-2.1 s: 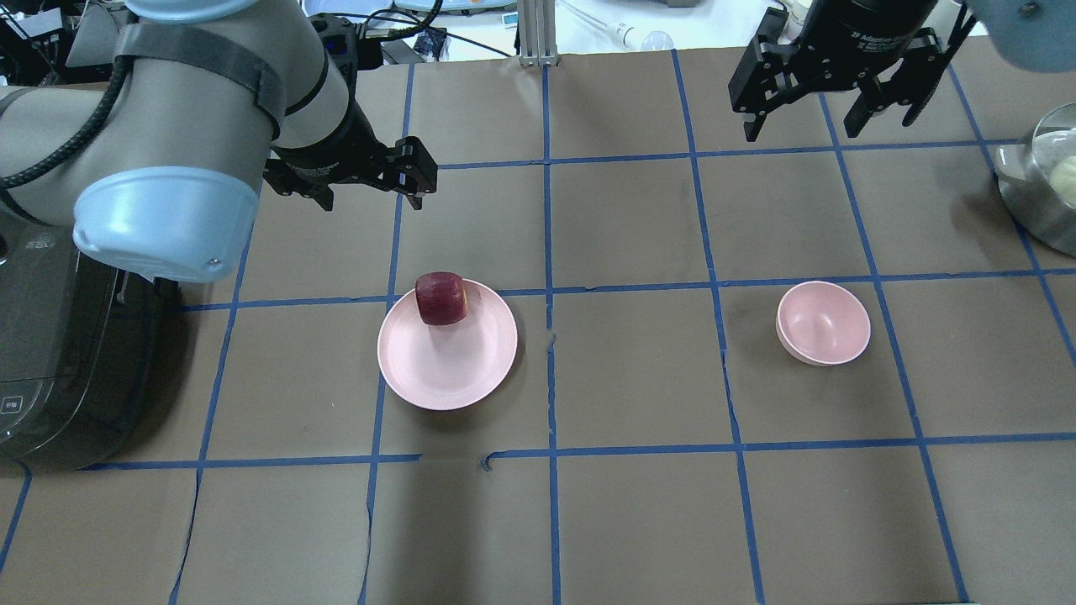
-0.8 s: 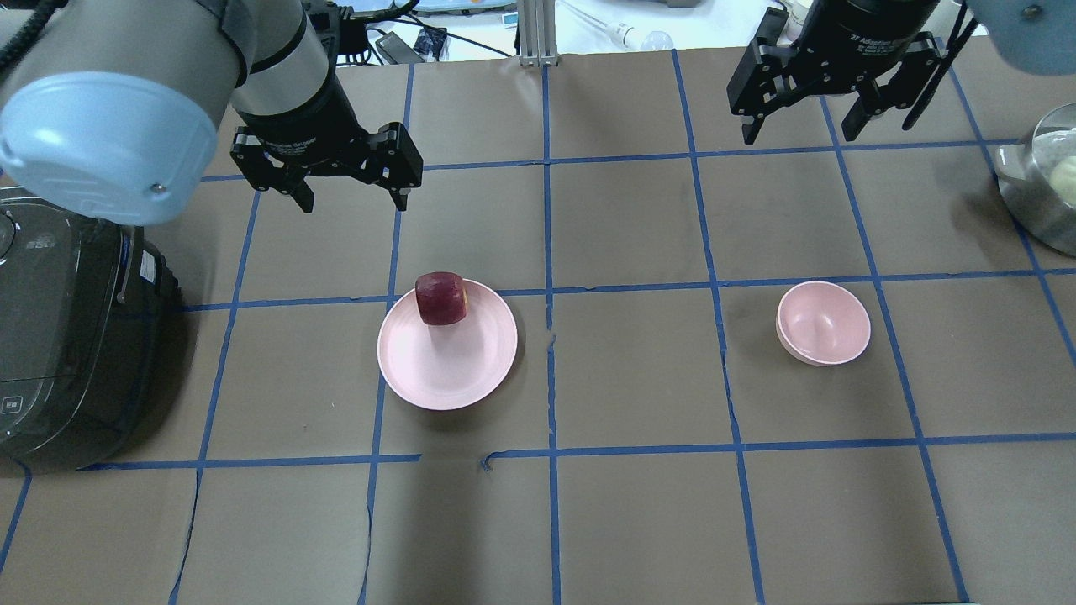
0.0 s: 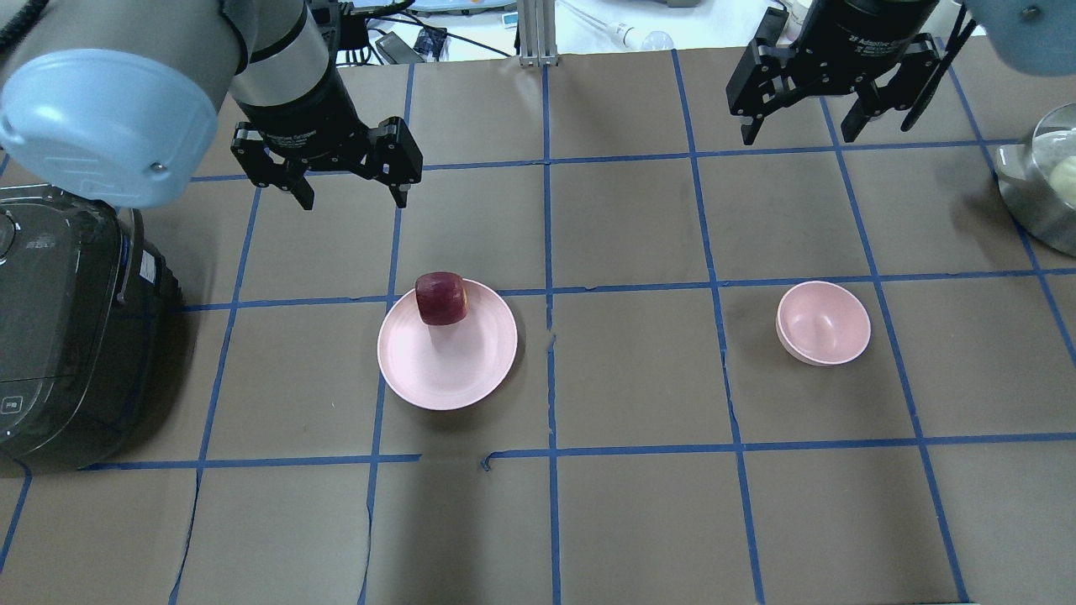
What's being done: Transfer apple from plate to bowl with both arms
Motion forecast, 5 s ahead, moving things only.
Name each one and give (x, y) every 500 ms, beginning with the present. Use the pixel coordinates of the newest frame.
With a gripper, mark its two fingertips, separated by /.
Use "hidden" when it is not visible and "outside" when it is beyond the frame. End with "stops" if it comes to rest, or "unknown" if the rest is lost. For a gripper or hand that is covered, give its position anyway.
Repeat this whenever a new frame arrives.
red apple: (441, 297) (441, 297) (441, 297) (441, 297) (441, 297) (440, 296) (437, 293) (432, 248) (428, 219) (426, 211) (424, 202)
robot's left gripper: (316, 205)/(401, 202) (320, 214)/(403, 211) (347, 215)/(423, 210) (395, 262)/(459, 255) (408, 293)/(467, 287) (413, 306)/(468, 301) (420, 301)/(464, 297) (414, 247)/(463, 242) (408, 219)/(461, 217) (405, 207)/(459, 206) (405, 205)/(459, 205)
robot's right gripper: (750, 136)/(842, 135) (749, 137)/(841, 135) (748, 139)/(839, 138) (748, 140)/(840, 138) (748, 140)/(839, 139) (748, 140)/(840, 139) (749, 141)/(840, 140) (750, 141)/(842, 140) (766, 143)/(856, 141) (835, 218)/(912, 217) (836, 297)/(900, 299)

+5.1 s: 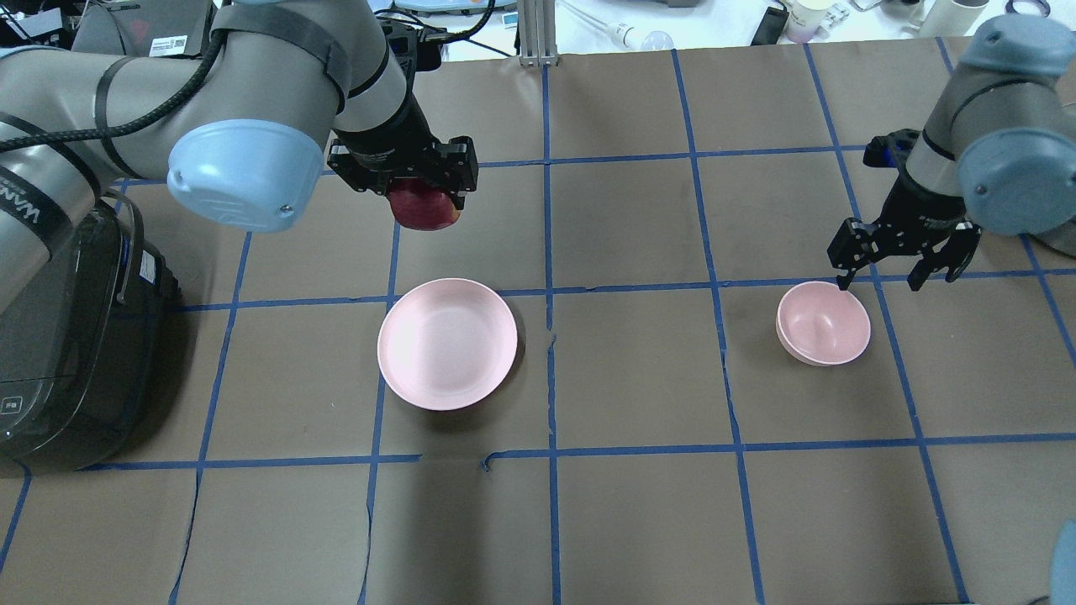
red apple: (424, 200) (424, 203) (424, 203) (424, 205) (424, 207) (432, 218) (474, 224) (547, 247) (616, 280) (632, 302) (636, 317)
small pink bowl: (824, 323) (819, 323) (797, 302) (740, 304) (673, 312) (642, 319) stops
robot's left gripper: (405, 207)/(459, 206) (405, 209)/(459, 209) (405, 209)/(459, 208) (405, 208)/(459, 208) (404, 213)/(458, 212) (409, 224)/(463, 223) (443, 233)/(496, 225) (533, 250)/(582, 235) (595, 287)/(642, 272) (612, 307)/(658, 293) (610, 321)/(659, 307)
robot's right gripper: (830, 309)/(890, 311) (834, 326)/(867, 325) (844, 303)/(847, 303) (743, 287)/(745, 287) (682, 306)/(685, 306) (673, 302)/(695, 299) (685, 229)/(750, 221) (731, 161)/(814, 148) (739, 146)/(827, 131) stops

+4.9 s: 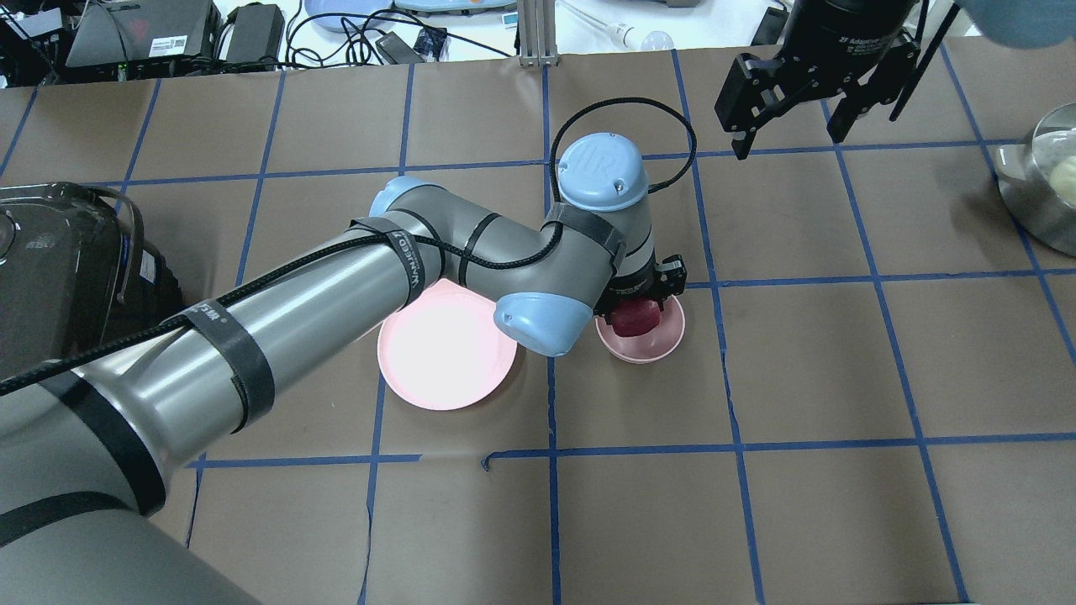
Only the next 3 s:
robot's left gripper: (611, 318)/(657, 306) (603, 312)/(665, 297) (520, 247)/(588, 243) (322, 192)/(401, 188) (277, 166)/(363, 159) stops
robot's right gripper: (742, 151)/(830, 136) (742, 153)/(830, 138) (738, 156)/(825, 142) (703, 185)/(787, 181) (684, 218)/(764, 214) (718, 188)/(809, 185) (719, 178)/(811, 175)

